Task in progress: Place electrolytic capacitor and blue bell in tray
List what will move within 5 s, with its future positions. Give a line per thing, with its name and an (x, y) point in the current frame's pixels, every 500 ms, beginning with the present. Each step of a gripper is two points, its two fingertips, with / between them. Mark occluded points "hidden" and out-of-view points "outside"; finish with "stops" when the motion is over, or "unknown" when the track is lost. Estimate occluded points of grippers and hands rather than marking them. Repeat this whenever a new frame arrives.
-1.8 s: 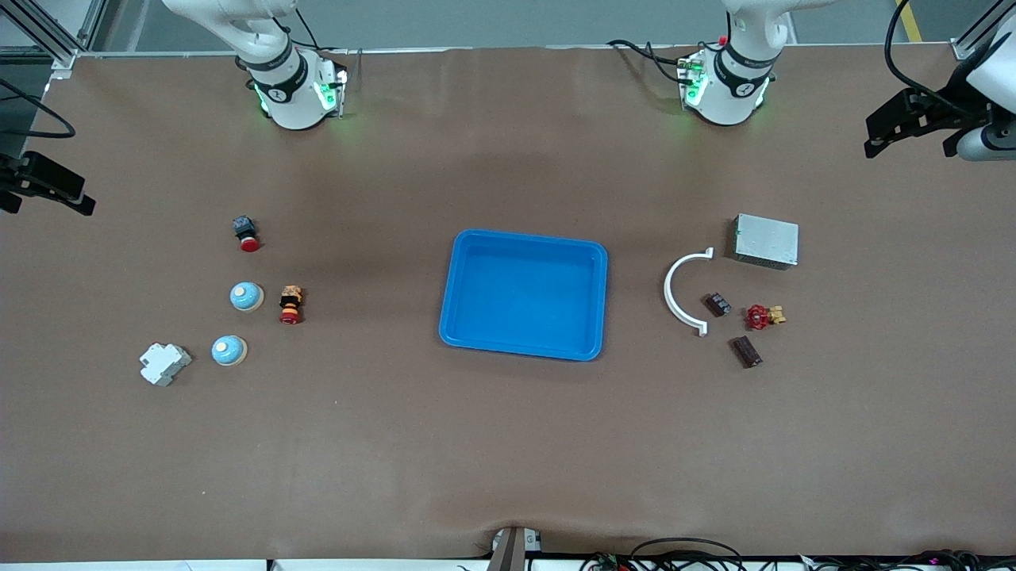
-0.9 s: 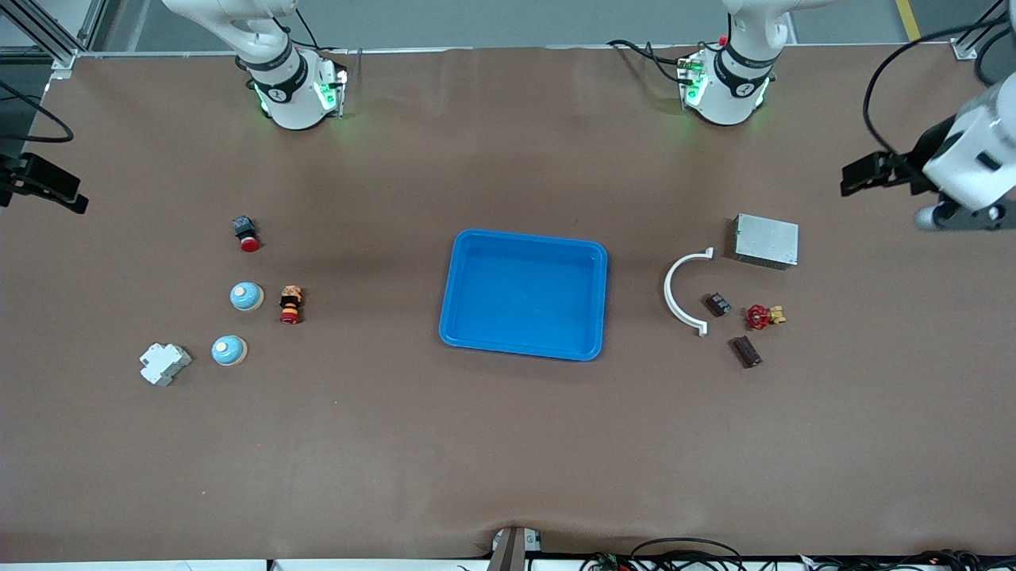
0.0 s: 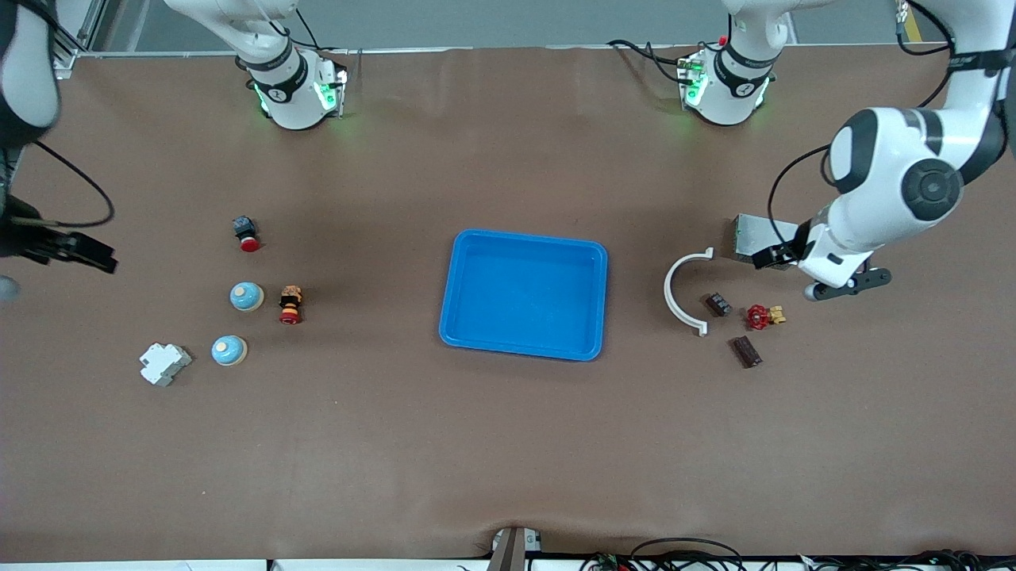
light blue bell: (229, 351) (229, 351) (229, 351) (229, 351) (229, 351) (229, 351) (229, 351) (229, 351) (229, 351) (242, 324) (262, 298)
small black capacitor: (718, 303) (718, 303) (718, 303) (718, 303) (703, 296) (671, 281) (614, 273) (575, 276) stops
robot's left gripper: (759, 267)/(802, 255) (724, 290)/(755, 272) (709, 307)/(732, 288) (706, 310)/(720, 299) (718, 310)/(728, 302) (681, 292)/(691, 282) (599, 272)/(608, 260) (569, 281)/(575, 268) (563, 289)/(574, 268) (582, 317)/(598, 278) (658, 336)/(678, 295)
robot's right gripper: (56, 261)/(115, 269) (138, 291)/(183, 299) (187, 308)/(227, 315) (217, 328)/(255, 335) (213, 337)/(251, 345) (212, 344)/(250, 351) (205, 349)/(244, 355) (207, 351)/(241, 356) (211, 352)/(238, 355) (197, 327)/(225, 330) (246, 296)/(276, 304)

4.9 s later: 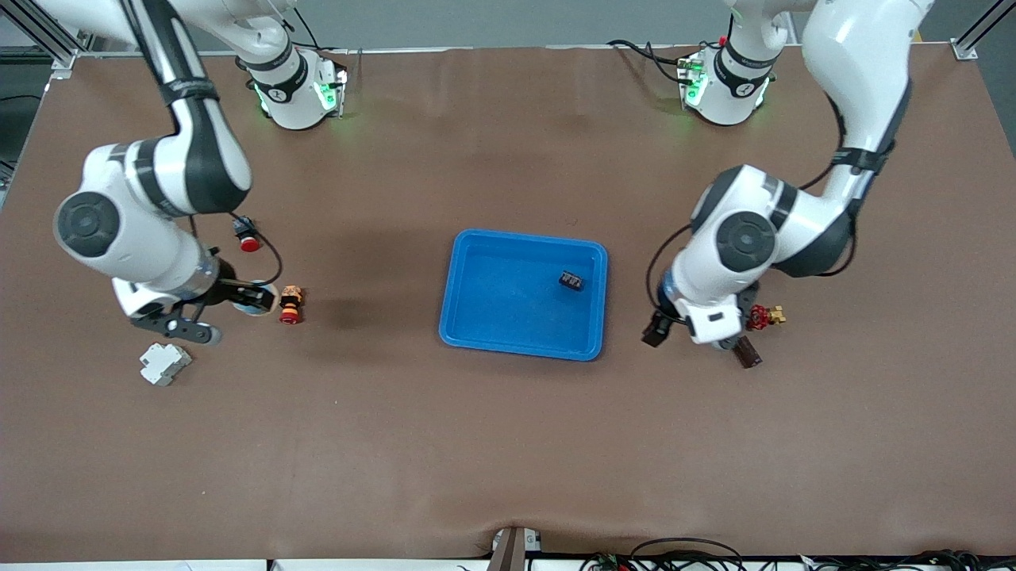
light blue bell: (254, 300) (328, 282) (401, 264) (465, 251) (481, 259) (490, 264) stops
dark brown capacitor: (746, 352) (746, 352) (746, 352) (746, 352) (746, 352) (735, 345) (680, 330) (612, 315) (567, 309) stops
robot's left gripper: (648, 334)/(668, 293) (728, 349)/(753, 313) (746, 363)/(773, 334) (739, 363)/(761, 342) (742, 357)/(751, 349) (739, 350)/(749, 341) (676, 326)/(686, 316) (593, 302)/(601, 291) (566, 311)/(573, 300) (562, 315)/(572, 298) (560, 336)/(581, 303)
robot's right gripper: (237, 298)/(267, 306) (360, 256)/(386, 271) (432, 231)/(454, 248) (453, 242)/(472, 259) (467, 250)/(485, 268) (477, 256)/(494, 274) (482, 256)/(499, 275) (478, 251)/(502, 278) (457, 251)/(486, 278) (401, 268)/(437, 292) (314, 284)/(357, 302)

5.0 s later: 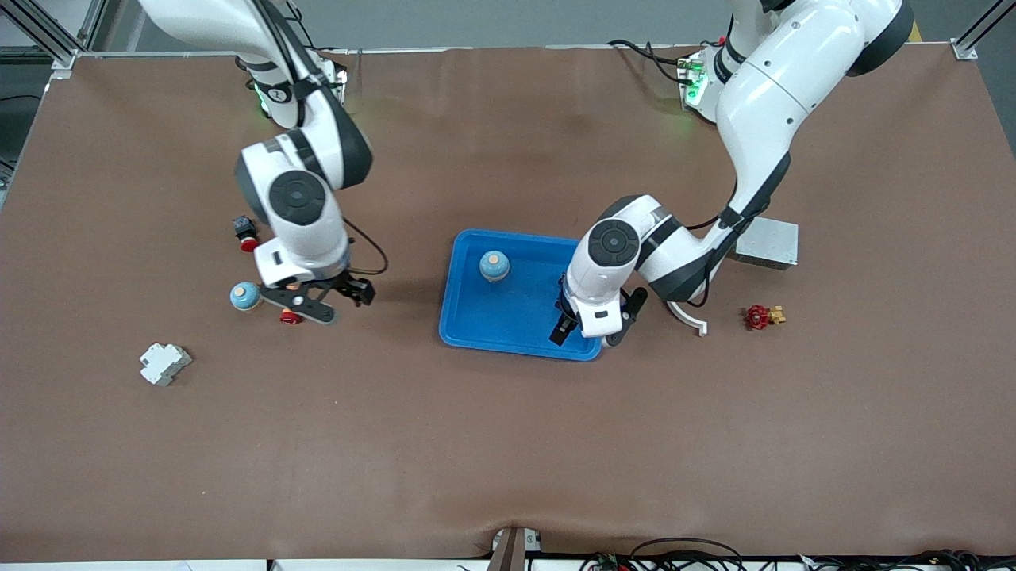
light blue bell: (246, 297) (246, 297) (246, 297) (246, 297) (246, 297) (246, 297) (246, 297) (247, 297) (249, 295) (286, 275) (341, 261)
robot's left gripper: (560, 337)/(582, 303) (610, 356)/(643, 325) (684, 358)/(733, 338) (748, 342)/(805, 322) (819, 299)/(884, 282) (875, 224)/(948, 216) (880, 193)/(954, 185) (886, 180)/(960, 171) (865, 173)/(936, 167) (858, 165)/(928, 160) (855, 158)/(926, 154)
robot's right gripper: (311, 285)/(354, 302) (246, 297)/(290, 308) (207, 298)/(250, 306) (206, 296)/(247, 304) (212, 287)/(251, 296) (220, 286)/(258, 295) (224, 286)/(261, 295) (234, 290)/(259, 296) (236, 288)/(260, 294) (252, 264)/(278, 272) (338, 239)/(362, 253)

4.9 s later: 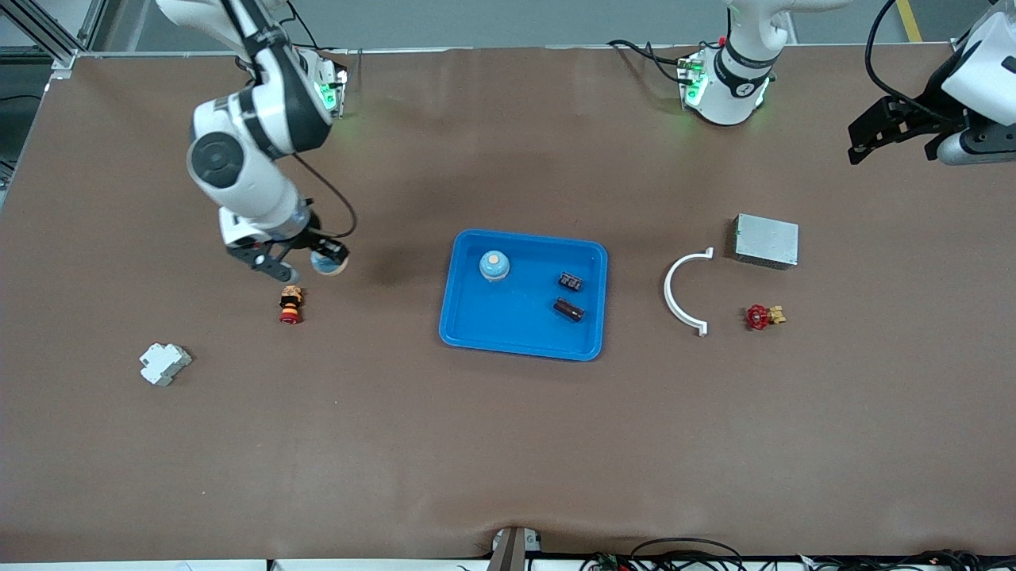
light blue bell: (329, 259) (377, 268) (425, 277) (472, 286) (476, 293) (480, 299) stops
robot's right gripper: (315, 247)/(339, 259) (399, 229)/(421, 246) (452, 252)/(471, 270) (465, 270)/(482, 289) (473, 278)/(489, 297) (474, 285)/(490, 304) (475, 287)/(491, 307) (476, 289)/(491, 309) (476, 290)/(491, 310) (470, 285)/(494, 316) (461, 280)/(488, 313)

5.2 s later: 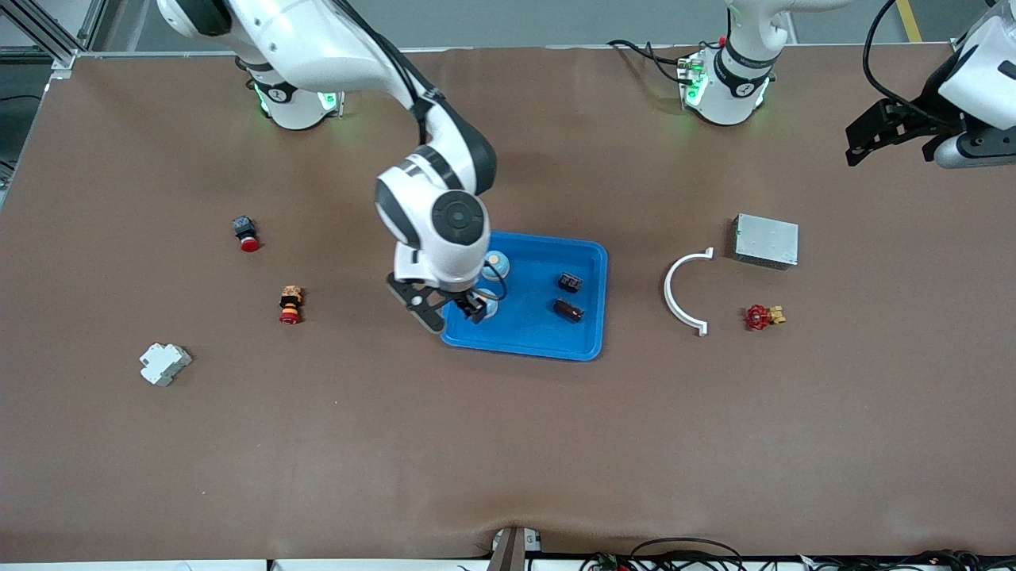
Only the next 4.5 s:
robot's right gripper: (434, 282)/(465, 314) (322, 298)/(367, 318) (193, 308)/(249, 311) (110, 293)/(170, 292) (55, 251)/(111, 252) (64, 217)/(123, 218) (76, 210)/(139, 210) (47, 203)/(113, 204) (41, 203)/(107, 204) (36, 200)/(103, 201)

